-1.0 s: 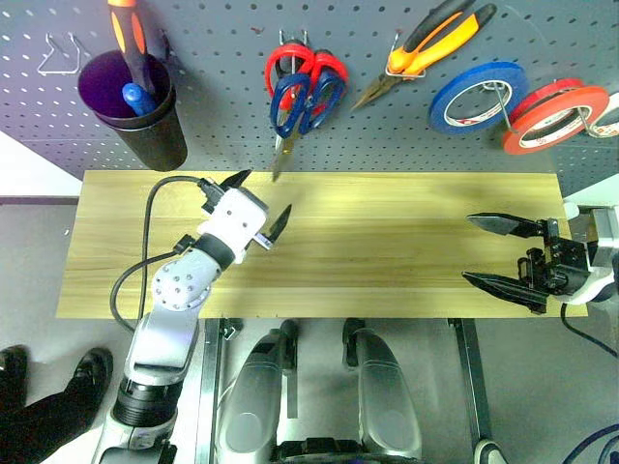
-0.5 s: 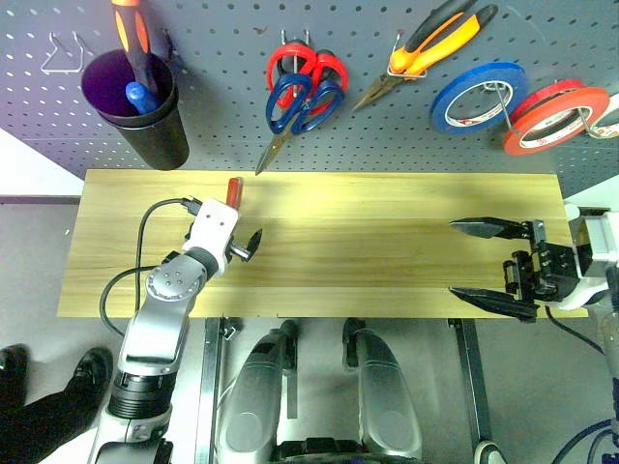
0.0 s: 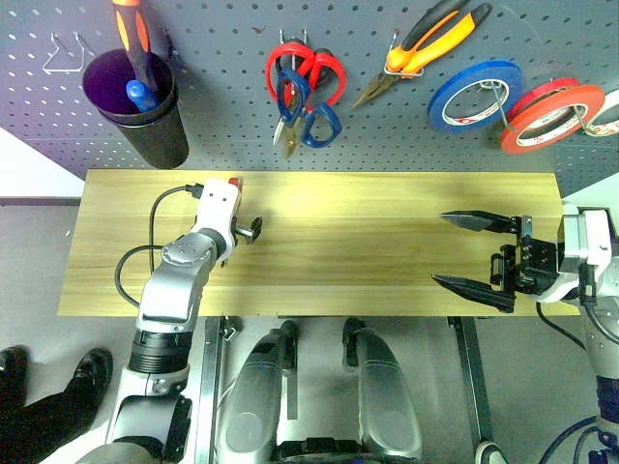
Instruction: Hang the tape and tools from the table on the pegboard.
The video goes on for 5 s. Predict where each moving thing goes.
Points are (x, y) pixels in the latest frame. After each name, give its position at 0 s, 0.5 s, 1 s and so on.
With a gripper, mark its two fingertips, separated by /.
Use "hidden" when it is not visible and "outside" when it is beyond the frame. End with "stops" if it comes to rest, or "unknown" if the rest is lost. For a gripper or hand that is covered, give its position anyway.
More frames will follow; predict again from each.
red-handled screwdriver: (230, 213) (230, 213) (231, 213) (234, 221) (248, 222) (245, 191) (240, 141) (243, 115) (246, 94) (241, 55) (230, 23)
blue-handled scissors: (302, 116) (309, 109) (304, 114) (309, 113) (310, 112) (315, 113) (313, 115) (312, 114) (317, 115) (321, 113) (326, 115)
left gripper: (206, 215)/(260, 218) (206, 207)/(252, 209) (225, 207)/(244, 209) (232, 215)/(247, 220) (251, 214)/(264, 223) (249, 175)/(264, 187) (242, 121)/(262, 137) (242, 97)/(264, 111) (243, 81)/(266, 94) (239, 41)/(264, 55) (235, 11)/(263, 15)
right gripper: (440, 215)/(431, 276) (443, 215)/(432, 276) (445, 215)/(433, 276) (456, 216)/(446, 277) (464, 215)/(458, 275) (470, 214)/(468, 271) (471, 206)/(471, 262) (463, 200)/(462, 254) (458, 201)/(457, 253) (450, 194)/(447, 245) (445, 196)/(442, 245)

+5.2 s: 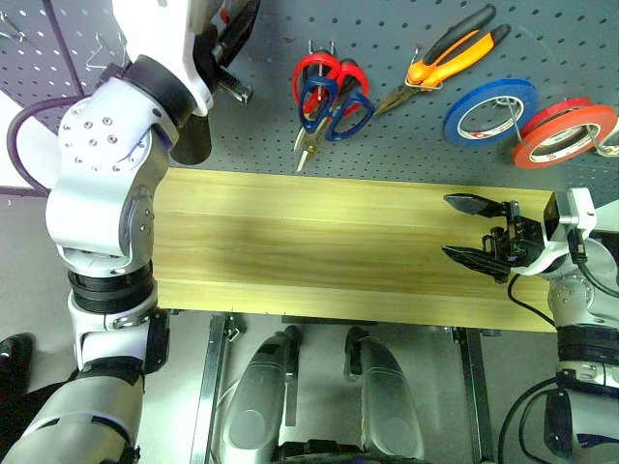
red-handled screwdriver: (224, 12) (223, 5) (218, 4) (208, 6) (197, 14) (197, 44) (195, 62) hidden (193, 63) stops
left gripper: (233, 0)/(262, 0) (229, 0)/(259, 0) (219, 0)/(250, 0) (207, 0)/(238, 0) (194, 5)/(224, 8) (188, 35)/(219, 44) (173, 28)/(233, 36) (254, 34)/(312, 76) (288, 73)/(339, 116) (277, 155)/(319, 191) (288, 204)/(322, 236)
right gripper: (443, 197)/(441, 246) (443, 200)/(440, 249) (442, 202)/(439, 250) (442, 203)/(438, 251) (441, 206)/(437, 253) (441, 210)/(438, 257) (440, 212)/(437, 260) (448, 205)/(446, 255) (484, 182)/(483, 236) (495, 194)/(496, 249) (483, 222)/(468, 266)

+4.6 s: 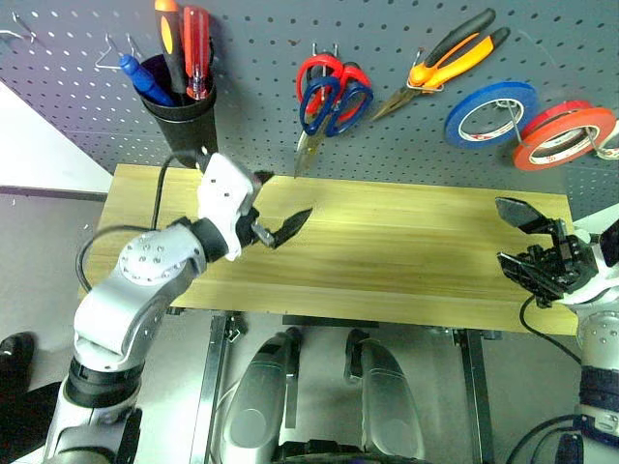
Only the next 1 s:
red-handled screwdriver: (196, 63) (193, 63) (180, 70)
left gripper: (274, 173)/(313, 208) (292, 212)/(324, 243) (297, 221)/(327, 250)
right gripper: (496, 198)/(497, 253) (480, 228)/(460, 269) (471, 232)/(441, 258)

